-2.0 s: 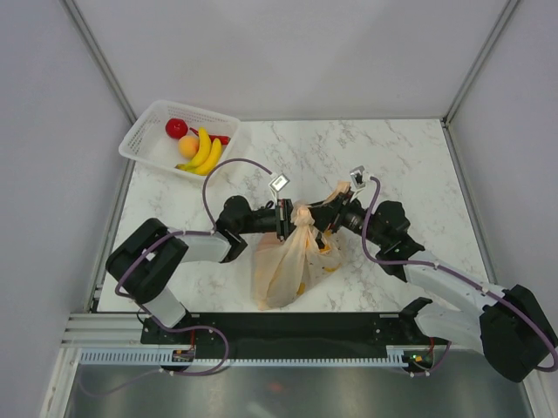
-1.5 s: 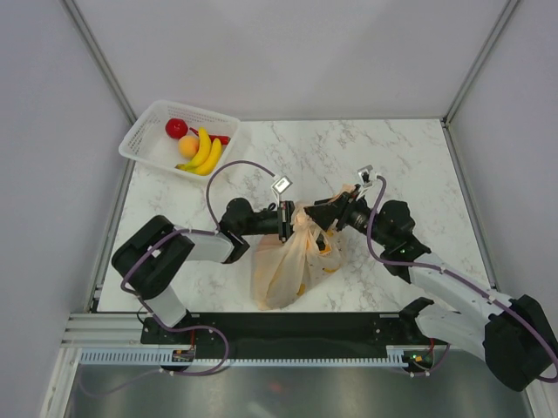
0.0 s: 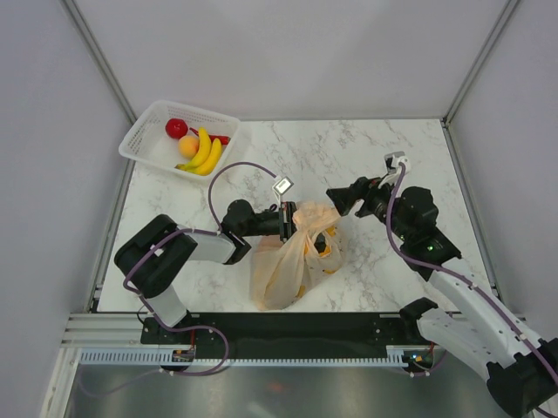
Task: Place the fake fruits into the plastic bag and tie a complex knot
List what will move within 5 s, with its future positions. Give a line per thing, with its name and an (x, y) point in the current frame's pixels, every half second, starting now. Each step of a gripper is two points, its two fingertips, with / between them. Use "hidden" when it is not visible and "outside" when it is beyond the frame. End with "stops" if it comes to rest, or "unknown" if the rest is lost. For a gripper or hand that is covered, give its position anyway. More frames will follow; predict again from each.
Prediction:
robot's left gripper: (325, 238)/(325, 238) (325, 238)/(325, 238) (325, 238)/(325, 238) (325, 238)/(325, 238) (325, 238)/(325, 238) (325, 238)/(325, 238) (325, 238)/(325, 238) (328, 244)/(328, 244) (326, 248)/(326, 248) (327, 253)/(327, 253) (328, 253)/(328, 252)
robot's right gripper: (329, 190)/(350, 185) (337, 181)/(359, 168) (293, 228)/(315, 207) (290, 228)/(311, 213) (304, 220)/(315, 213) (313, 221)/(313, 221) (320, 242)/(320, 242) (324, 246)/(324, 246) (326, 244)/(326, 244) (326, 247)/(326, 247) (327, 249)/(327, 249)

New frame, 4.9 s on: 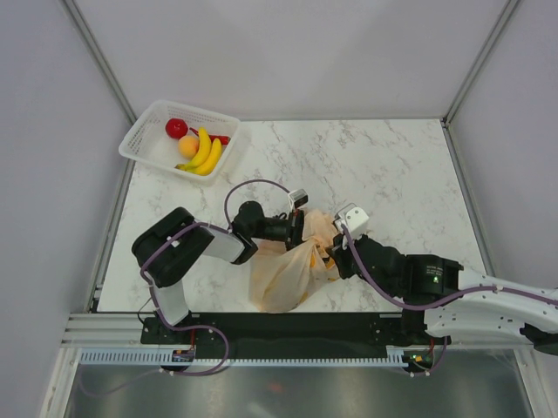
peach plastic bag with fruit: (298, 262) (299, 263) (299, 263) (299, 263) (298, 262) (296, 258) (291, 254) (285, 248) (277, 238) (276, 230) (279, 229)
robot's left gripper: (327, 253)/(328, 252) (331, 258)/(331, 256) (335, 263)/(336, 258) (337, 259)/(337, 259) (338, 254)/(338, 254) (327, 230)/(327, 230) (317, 214)/(317, 214) (306, 198)/(306, 198) (292, 183)/(292, 183) (291, 179)/(291, 179) (298, 186)/(298, 186)
robot's right gripper: (327, 249)/(327, 249) (329, 249)/(329, 249) (331, 247)/(331, 247) (332, 248)/(332, 248) (335, 249)/(335, 249) (313, 239)/(313, 239) (304, 223)/(304, 223) (286, 212)/(286, 212) (270, 200)/(270, 200) (273, 195)/(273, 195) (290, 193)/(290, 193)

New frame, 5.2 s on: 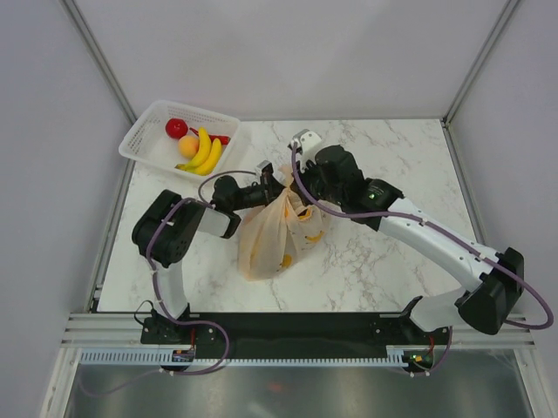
robot's left gripper: (304, 198)/(304, 198) (308, 210)/(308, 209) (308, 213)/(308, 213) (310, 215)/(310, 214) (310, 215)/(310, 214) (310, 214)/(310, 214) (310, 214)/(310, 214) (310, 214)/(310, 214) (311, 215)/(311, 215) (312, 216)/(312, 216) (315, 218)/(315, 218)
robot's right gripper: (293, 186)/(293, 186) (298, 169)/(298, 169) (297, 185)/(297, 185) (296, 199)/(309, 188) (299, 210)/(321, 188) (294, 210)/(318, 185) (315, 221)/(334, 204) (328, 209)/(328, 209) (319, 207)/(319, 207) (313, 197)/(313, 197) (319, 196)/(319, 196)

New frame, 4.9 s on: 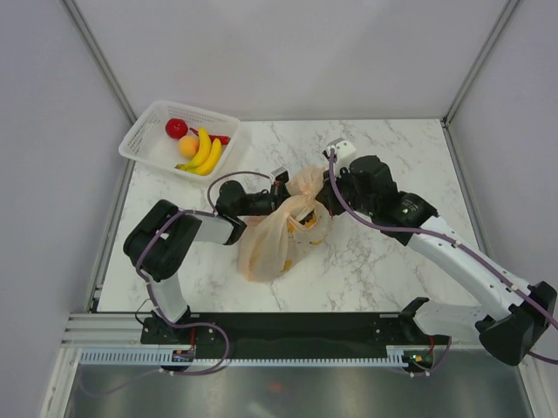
peach plastic bag with fruit: (285, 228) (290, 229) (292, 232) (293, 233) (294, 233) (295, 233) (296, 233) (298, 234) (298, 234) (292, 234) (284, 231)
robot's left gripper: (313, 216)/(313, 216) (324, 221)/(324, 221) (332, 225)/(332, 225) (334, 224)/(334, 223) (336, 222)/(336, 220) (336, 222)/(337, 219) (337, 222)/(337, 219) (341, 226)/(341, 224) (342, 227)/(342, 225) (325, 216)/(325, 214) (290, 207)/(290, 206)
robot's right gripper: (318, 196)/(318, 196) (326, 198)/(326, 198) (330, 208)/(330, 208) (332, 216)/(332, 216) (333, 219)/(333, 219) (335, 220)/(336, 220) (346, 214)/(352, 212) (348, 204)/(348, 204) (341, 197)/(341, 197) (312, 190)/(312, 190) (270, 180)/(270, 180)

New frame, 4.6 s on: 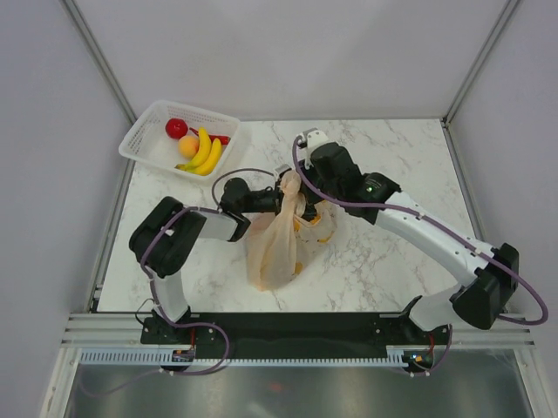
robot's left gripper: (317, 213)/(316, 211) (289, 206)/(289, 205) (297, 200)/(297, 199) (310, 205)/(310, 204) (313, 206)/(313, 205) (315, 208)/(315, 207) stops
robot's right gripper: (302, 188)/(302, 188) (269, 180)/(269, 180) (284, 180)/(284, 180) (303, 182)/(304, 182) (306, 184)/(316, 180) (311, 183)/(334, 176) (315, 179)/(341, 170) (285, 184)/(309, 172) (293, 188)/(299, 185) (305, 197)/(305, 197) (314, 201)/(314, 201)

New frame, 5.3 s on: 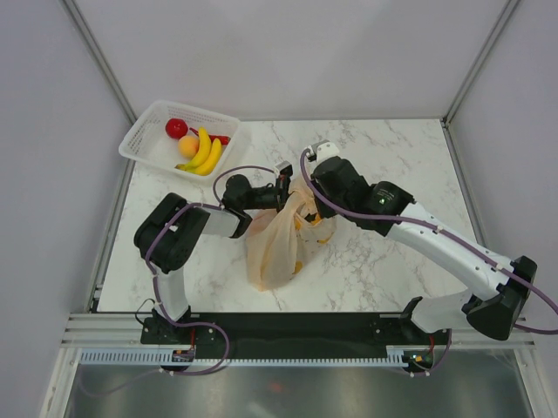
robot's right gripper: (320, 200)/(320, 200) (324, 201)/(324, 201) (325, 202)/(325, 202) (324, 206)/(324, 206) (320, 206)/(320, 206) (321, 205)/(321, 205) (333, 196)/(338, 195) (336, 180)/(351, 178) (332, 181)/(344, 181) (327, 181)/(334, 181) (338, 181)/(338, 181)

